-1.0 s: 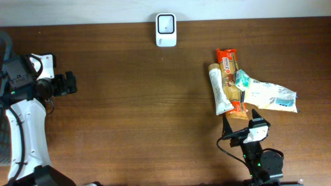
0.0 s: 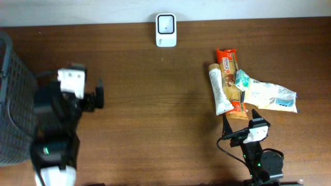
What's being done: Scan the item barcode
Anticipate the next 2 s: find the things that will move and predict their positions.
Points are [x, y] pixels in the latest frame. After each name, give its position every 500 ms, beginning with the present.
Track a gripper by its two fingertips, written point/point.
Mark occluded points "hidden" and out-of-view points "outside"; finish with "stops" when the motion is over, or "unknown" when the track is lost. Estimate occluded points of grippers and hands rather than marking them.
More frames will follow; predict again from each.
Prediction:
robot's left gripper: [67, 77]/[99, 81] [85, 111]/[114, 116] [85, 115]/[114, 120] stops

